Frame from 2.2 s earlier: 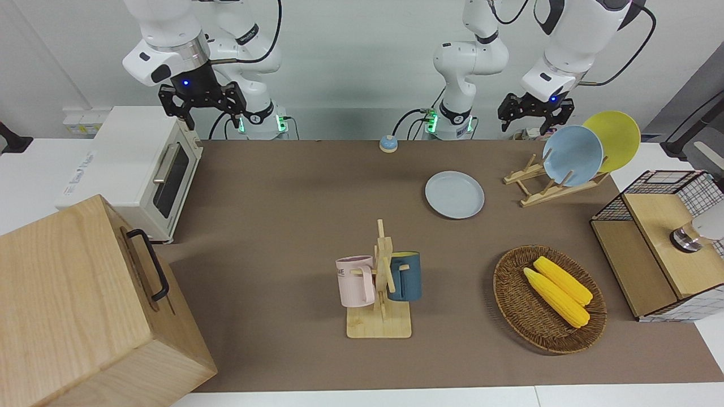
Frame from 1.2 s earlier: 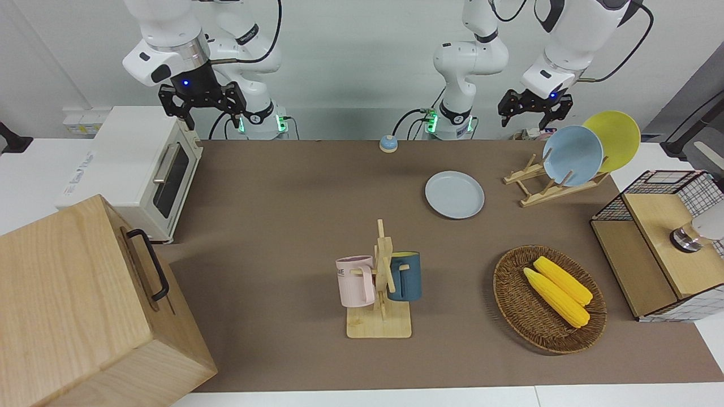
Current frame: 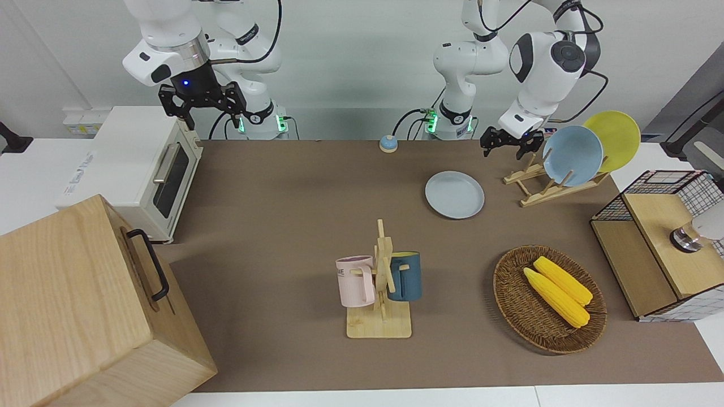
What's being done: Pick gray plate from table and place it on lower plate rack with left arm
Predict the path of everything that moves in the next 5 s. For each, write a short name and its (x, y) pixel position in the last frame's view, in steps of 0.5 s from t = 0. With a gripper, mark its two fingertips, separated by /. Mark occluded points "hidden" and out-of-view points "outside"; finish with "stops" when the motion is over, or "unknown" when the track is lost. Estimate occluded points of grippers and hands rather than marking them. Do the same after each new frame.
gray plate: (455, 194) (455, 194) (455, 194) (454, 194) (453, 194) (452, 194) (452, 195) (454, 195) (460, 183) (467, 167) (474, 151)
robot's left gripper: (487, 155)/(517, 157) (479, 167)/(508, 169) (473, 183)/(500, 185) (468, 193)/(495, 195) (470, 196)/(490, 197) (476, 197)/(480, 198) (477, 197)/(478, 197) (481, 195)/(482, 195) (488, 188)/(489, 188) (497, 170)/(498, 170) (506, 149)/(508, 149)

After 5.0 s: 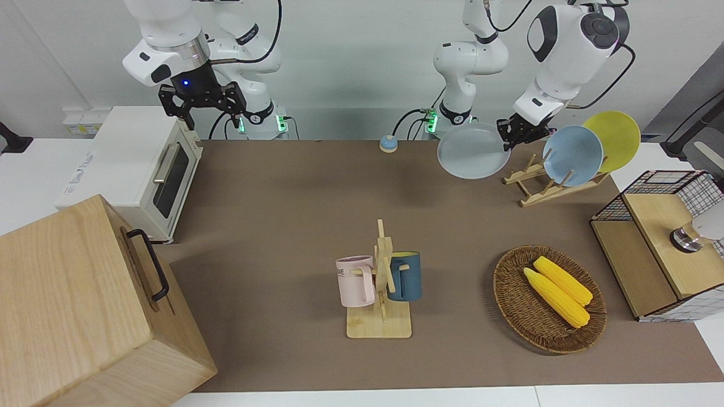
gray plate: (474, 151) (507, 150) (541, 148) (562, 145) (575, 145) (575, 151) (571, 156) (563, 160) (555, 163) (545, 166) (544, 166)
robot's left gripper: (506, 149)/(508, 149) (531, 141)/(532, 141) (571, 127)/(572, 127) (593, 113)/(594, 112) (595, 105)/(595, 104) (592, 112)/(592, 110) (578, 125)/(579, 124) (572, 128)/(572, 127) (562, 131)/(563, 130) (552, 135)/(552, 134) (552, 134)/(553, 133)

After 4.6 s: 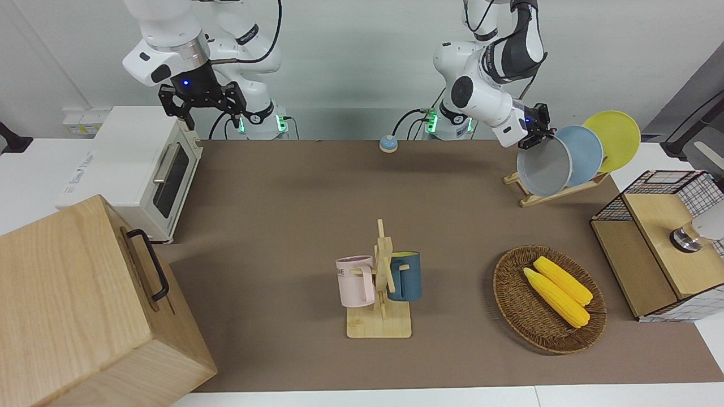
robot's left gripper: (551, 135)/(552, 134) (552, 134)/(553, 133) (550, 135)/(550, 134) (546, 140)/(546, 139) (542, 147)/(548, 134) (535, 155)/(549, 127) (528, 153)/(551, 127) (518, 140)/(549, 121) (496, 137)/(529, 125) (481, 131)/(516, 128) (497, 119)/(533, 120)

